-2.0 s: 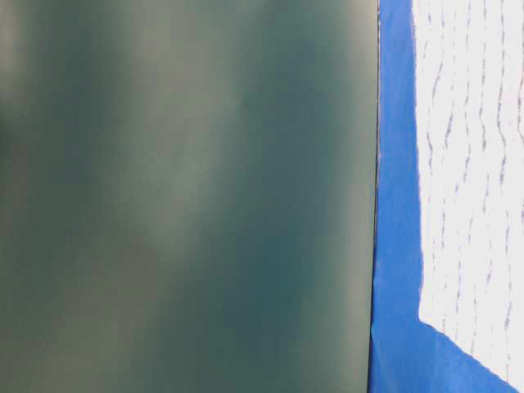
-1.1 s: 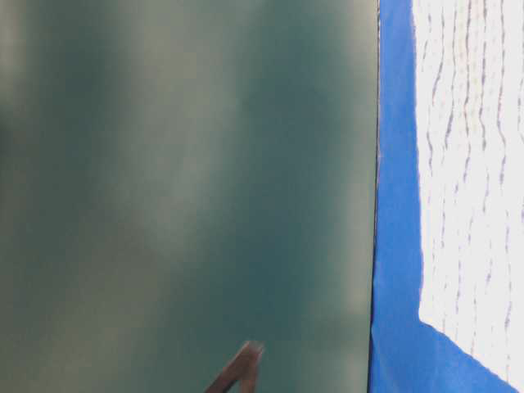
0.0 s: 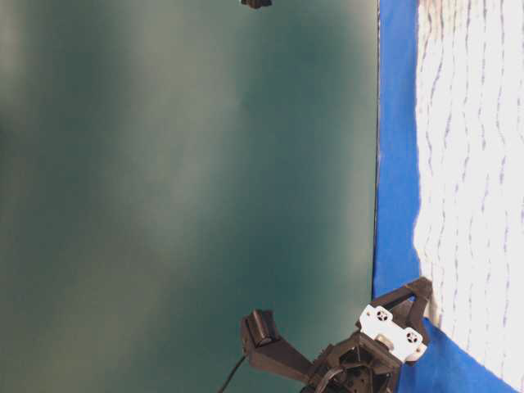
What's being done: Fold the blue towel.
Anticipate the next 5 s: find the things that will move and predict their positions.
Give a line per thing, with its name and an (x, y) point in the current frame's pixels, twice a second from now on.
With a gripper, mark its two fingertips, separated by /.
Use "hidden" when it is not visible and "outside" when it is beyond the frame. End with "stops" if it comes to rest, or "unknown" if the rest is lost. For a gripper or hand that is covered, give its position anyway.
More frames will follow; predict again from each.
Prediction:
white towel with blue stripes: (473, 168) (474, 169) (467, 171) (459, 173) (467, 177) (498, 184) stops
left gripper: (427, 281)/(418, 305) (418, 288)/(421, 292) (402, 299)/(406, 304) (386, 311)/(390, 315) (403, 334)/(408, 339) (471, 375)/(479, 383) (475, 376)/(484, 385) (445, 368)/(471, 387) (412, 353)/(444, 370) (469, 345)/(483, 354) (485, 349)/(492, 355)

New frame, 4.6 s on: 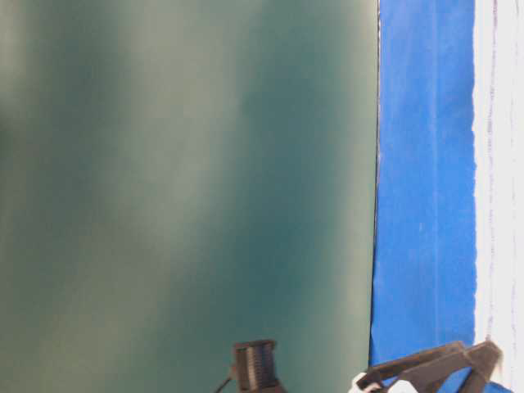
white towel with blue stripes: (501, 188) (496, 188) (492, 187) (470, 187) (450, 169) (439, 95) (419, 17) (396, 9) (445, 23) (474, 70) (467, 103)
left gripper: (490, 344)/(499, 350) (483, 350)/(490, 357) (477, 357)/(482, 363) (425, 347)/(429, 354) (378, 291)/(384, 298) (354, 139)/(360, 146) (337, 2)/(345, 10) outside outside (512, 47)/(521, 56) (516, 51)/(522, 60)
right gripper: outside outside outside outside outside outside (284, 33)/(288, 29) (293, 50)/(297, 47) (323, 82)/(326, 79) (343, 132)/(346, 128) (351, 160)/(355, 156)

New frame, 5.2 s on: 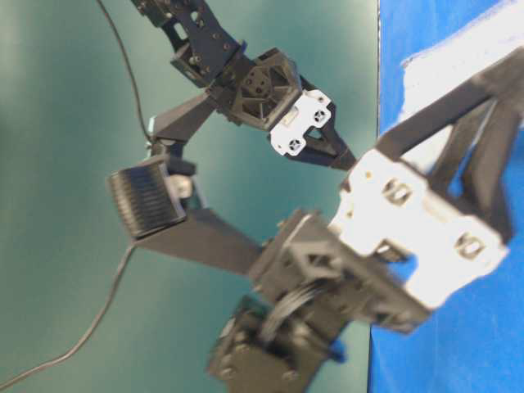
white towel with blue stripes: (470, 111) (469, 111) (469, 112) (468, 113) (468, 113) (468, 113) (468, 113) (468, 113) (453, 115) (469, 109) (487, 103)
left gripper: (519, 54)/(522, 64) (438, 135)/(444, 144) (357, 217)/(365, 224) (276, 298)/(286, 304) (341, 228)/(349, 233) (398, 171)/(404, 174) (413, 170)/(420, 175) (411, 175)/(416, 179) (375, 176)/(380, 180) (421, 176)/(427, 182) (469, 177)/(477, 183)
right gripper: (354, 168)/(357, 164) (326, 113)/(329, 111) (298, 59)/(302, 57) (269, 4)/(274, 4) (340, 44)/(345, 41) (403, 75)/(408, 70) (419, 84)/(424, 78) (416, 84)/(420, 79) (385, 80)/(389, 75) outside outside

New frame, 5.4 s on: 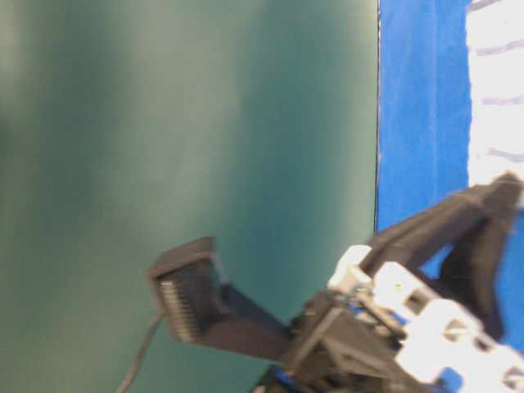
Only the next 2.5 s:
left gripper: (509, 177)/(518, 184) (522, 195)/(522, 205) (522, 199)/(522, 225) (461, 227)/(472, 261) (357, 272)/(386, 301) outside

